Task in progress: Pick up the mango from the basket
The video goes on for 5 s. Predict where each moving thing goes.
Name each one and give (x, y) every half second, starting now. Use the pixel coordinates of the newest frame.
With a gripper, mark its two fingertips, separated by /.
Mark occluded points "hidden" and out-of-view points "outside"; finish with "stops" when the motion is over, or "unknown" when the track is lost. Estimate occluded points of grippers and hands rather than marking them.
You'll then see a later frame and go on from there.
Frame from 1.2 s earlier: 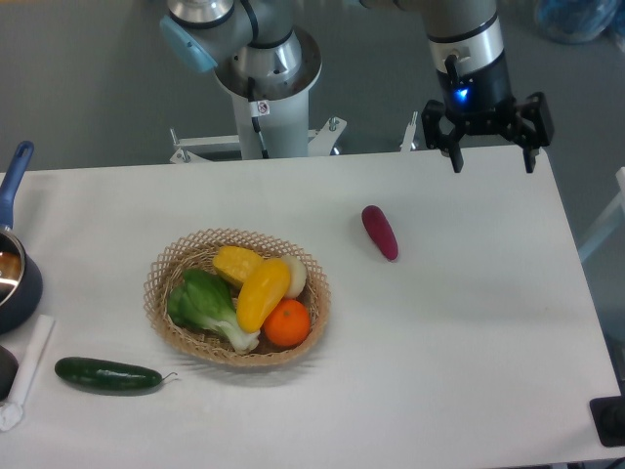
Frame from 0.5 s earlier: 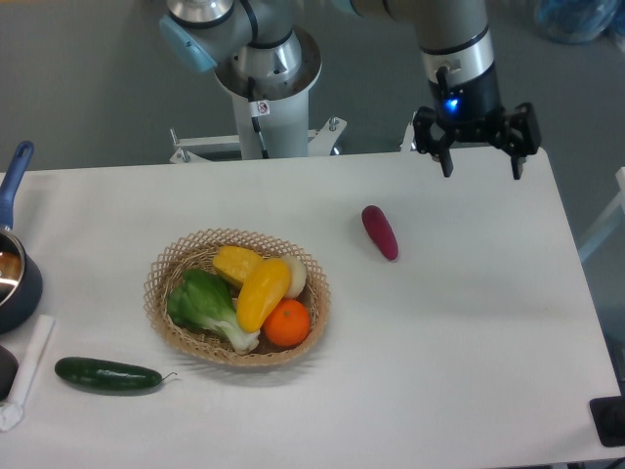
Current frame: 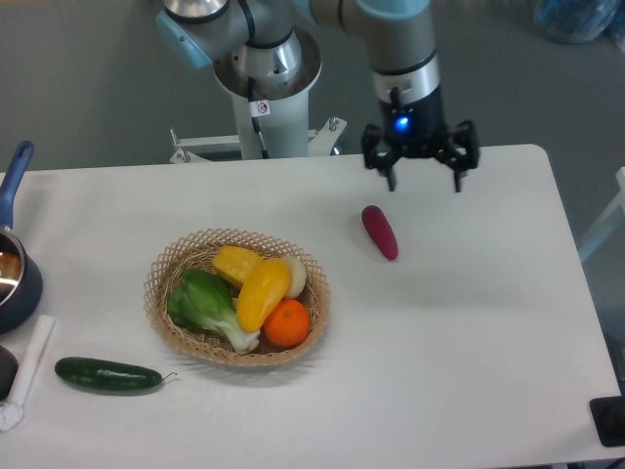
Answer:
yellow mango: (263, 294) (263, 294) (263, 294) (263, 294) (263, 294) (263, 294) (263, 294) (263, 295) (271, 295) (367, 283) (463, 262)
gripper: (459, 186)/(398, 185) (379, 218)/(321, 221) (340, 244)/(283, 244) (317, 267)/(261, 260) (294, 277)/(244, 260) (292, 290)/(243, 271) (291, 295)/(245, 274) (287, 293)/(253, 278) (282, 290)/(263, 282) (358, 279)/(333, 276) (492, 251)/(462, 252)

